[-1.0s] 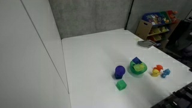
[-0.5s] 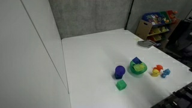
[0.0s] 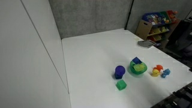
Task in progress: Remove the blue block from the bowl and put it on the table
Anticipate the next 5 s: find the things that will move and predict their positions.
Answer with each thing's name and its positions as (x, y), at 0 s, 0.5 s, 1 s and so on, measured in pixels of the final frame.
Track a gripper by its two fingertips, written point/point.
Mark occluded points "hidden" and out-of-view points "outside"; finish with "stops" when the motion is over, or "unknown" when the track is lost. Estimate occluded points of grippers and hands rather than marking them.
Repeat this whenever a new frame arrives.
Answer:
blue block: (137, 61) (137, 61) (137, 61) (137, 61) (137, 61) (137, 61) (137, 61) (136, 61) (134, 59) (134, 54) (142, 52)
gripper: outside/(189, 41) (188, 37)/(178, 41) (169, 41)/(160, 44) (159, 45)/(149, 48) (153, 48)/(144, 50) (147, 54)/(138, 56) (143, 58)/(134, 59) (138, 60)/(135, 60) (135, 57)/(134, 57) (134, 52)/(133, 52) (141, 49)/(140, 49)

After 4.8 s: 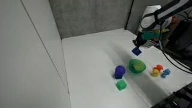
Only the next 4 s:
blue block: (136, 51) (149, 53) (157, 58) (151, 60) (149, 60) stops
gripper: (137, 49)/(136, 49) (149, 50)/(148, 50) (158, 56)/(157, 56) (160, 56)/(156, 57) (160, 55)/(151, 58) (162, 58)/(153, 61) (155, 57)/(146, 59) (149, 47)/(140, 48) (151, 36)/(142, 38)

